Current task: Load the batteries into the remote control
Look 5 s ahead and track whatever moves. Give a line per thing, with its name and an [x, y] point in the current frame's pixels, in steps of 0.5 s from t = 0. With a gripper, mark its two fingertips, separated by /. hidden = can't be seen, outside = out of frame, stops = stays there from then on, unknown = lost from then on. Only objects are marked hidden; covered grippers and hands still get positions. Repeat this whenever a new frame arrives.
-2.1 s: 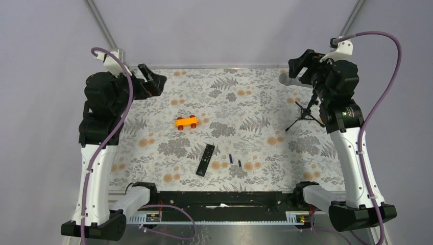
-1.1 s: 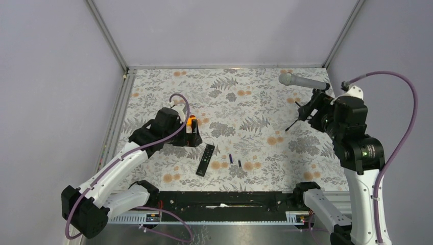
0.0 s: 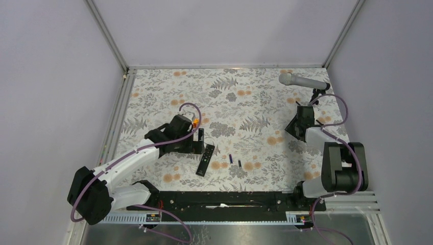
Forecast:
black remote control: [205, 160] [205, 160] [205, 160] [205, 159] [209, 152] [219, 134] [231, 117] [233, 111] [232, 111] [228, 115] [224, 119]
grey microphone on tripod stand: [306, 97] [306, 78] stops
robot's left gripper: [185, 149]/[204, 150] [185, 149]/[204, 150] [194, 156]/[211, 160] [201, 159]/[210, 161] [207, 153]/[214, 154] [218, 133]/[224, 131] [231, 117]/[235, 114] [234, 112]/[236, 108] [228, 117]/[237, 107] [219, 112]/[230, 105] [221, 115]/[226, 112]
robot's right gripper: [288, 129]/[293, 132] [288, 113]/[291, 116] [283, 119]/[291, 125] [280, 134]/[288, 141] [271, 135]/[282, 146] [242, 141]/[250, 145] [229, 126]/[233, 131] [227, 120]/[228, 124] [224, 121]/[228, 122] [226, 130]/[233, 129] [221, 133]/[228, 130]

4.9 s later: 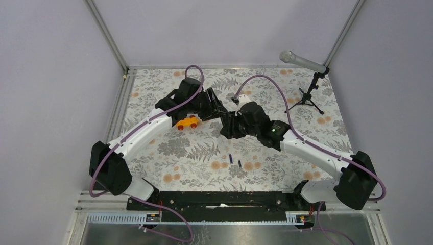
black remote control: [224, 118] [221, 118] [214, 107] [215, 101] [215, 102] [216, 103] [215, 105] [212, 101] [207, 95] [204, 93] [204, 93]
black battery cover: hidden hidden [219, 119] [221, 113] [221, 115] [222, 116] [221, 117] [218, 113] [214, 107] [212, 104] [213, 104]
robot's left gripper: [219, 116]/[227, 111] [220, 114]/[221, 113] [214, 101]/[214, 100] [213, 95]/[213, 94] [212, 95]/[212, 93] [214, 96]/[214, 95] [213, 98]/[214, 96] [207, 93]/[208, 92] [206, 89]/[206, 88] [200, 87]/[200, 85] [201, 88]/[201, 86]
robot's right gripper: [221, 132]/[228, 129] [216, 134]/[230, 131] [218, 121]/[227, 126] [214, 110]/[219, 118] [214, 108]/[215, 111] [216, 110]/[216, 111] [216, 112]/[216, 113] [213, 113]/[213, 116] [212, 111]/[213, 119] [204, 102]/[204, 112] [205, 97]/[207, 105]

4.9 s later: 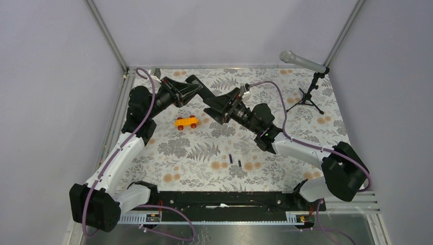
black remote control: [204, 92] [206, 96] [207, 99] [205, 98] [203, 97] [201, 99] [200, 100] stops
black battery cover: [212, 103] [214, 108] [214, 110] [213, 109] [210, 109] [208, 111] [206, 112] stops
robot's left gripper: [200, 87]/[200, 85] [203, 90]/[203, 88] [204, 92]/[204, 90] [202, 91]/[202, 89] [200, 91]/[200, 90] [197, 92]/[198, 91] [196, 93]/[197, 92] [196, 94]/[197, 94] stops
robot's right gripper: [204, 99]/[205, 108] [209, 95]/[209, 102] [210, 102]/[210, 105] [212, 109]/[212, 113] [212, 109]/[213, 114] [212, 111]/[213, 116] [212, 112]/[213, 116] [211, 110]/[213, 120] [209, 111]/[213, 122] [209, 113]/[210, 116] [210, 113]/[211, 119]

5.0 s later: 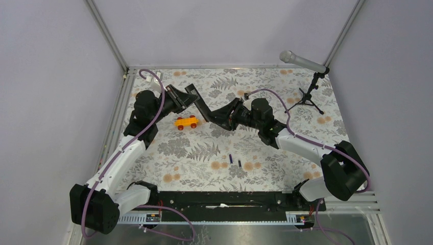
black remote control: [199, 103] [198, 102] [199, 103] [197, 108] [197, 113] [199, 116] [202, 118] [203, 118] [204, 117] [198, 114] [196, 113]
black battery cover: [206, 115] [205, 114] [207, 115] [217, 119] [240, 137] [252, 151] [252, 154] [252, 154] hidden [252, 154] [252, 154]
robot's left gripper: [196, 96]/[197, 96] [195, 96]/[196, 96] [196, 97]/[197, 97] [193, 102]/[194, 101] [194, 107]/[196, 106] [198, 109]/[199, 109] [201, 111]/[202, 111] [203, 111]/[204, 111] [203, 110]/[204, 111] [197, 108]/[198, 108] [195, 107]/[196, 107]
robot's right gripper: [210, 113]/[211, 119] [211, 114]/[211, 116] [211, 108]/[211, 112] [214, 112]/[214, 113] [247, 137]/[248, 138] [255, 149]/[261, 154] [246, 138]/[255, 142] [231, 140]/[236, 140] [237, 164]/[245, 164] [229, 155]/[232, 155] [239, 164]/[245, 163]

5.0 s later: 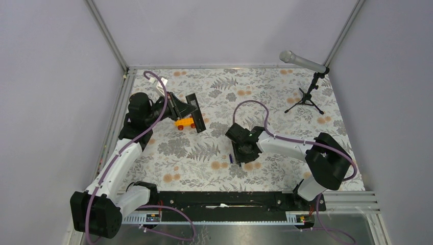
black remote control: [196, 113] [196, 113] [196, 113] [199, 116] [206, 124] [209, 127] [212, 131] [212, 131] [212, 131] [212, 125] [214, 115]
dark battery: [239, 163] [239, 163] [239, 163] hidden hidden hidden hidden hidden hidden [216, 133] [219, 124]
robot's left gripper: [195, 107]/[196, 107] [195, 107]/[196, 107] [195, 107]/[196, 107] [196, 109]/[197, 109] [205, 117]/[206, 116] [209, 122]/[210, 121] [211, 125]/[212, 124] [212, 125]/[212, 124] [212, 126]/[212, 125] [211, 120]/[212, 119] [211, 107]/[211, 106]
robot's right gripper: [238, 163]/[244, 162] [238, 167]/[243, 166] [240, 167]/[241, 167] [233, 152]/[234, 152] [214, 135]/[215, 135] [218, 144]/[219, 144] [218, 145]/[220, 145] [218, 146]/[221, 146] [215, 144]/[221, 144] [212, 135]/[230, 136] [214, 127]/[228, 135]

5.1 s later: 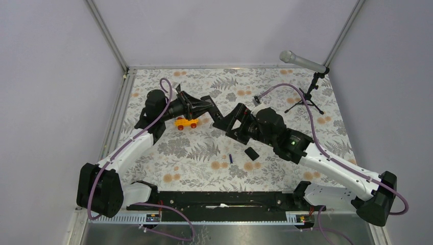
black remote control: [214, 112] [214, 109] [212, 106] [211, 106] [211, 106] [210, 107] [209, 105] [207, 107] [208, 113] [205, 114] [195, 115]
dark battery: [219, 121] hidden hidden hidden hidden hidden hidden [212, 118] [210, 125] [208, 126] [198, 126]
robot's left gripper: [211, 106]/[211, 104] [211, 102]/[210, 100] [210, 101]/[210, 99] [209, 101]/[209, 99] [209, 101]/[208, 99] [208, 102]/[208, 100] [208, 102]/[207, 100] [206, 100]/[206, 99] [207, 105]/[207, 105] [207, 107]/[208, 106] [193, 110]/[194, 109]
robot's right gripper: [214, 124]/[226, 132] [216, 114]/[223, 124] [217, 109]/[223, 120] [218, 109]/[222, 119] [217, 109]/[220, 119] [217, 110]/[219, 119] [216, 111]/[218, 119] [221, 107]/[227, 116] [210, 123]/[215, 122] [211, 128]/[216, 127] [226, 150]/[236, 149]

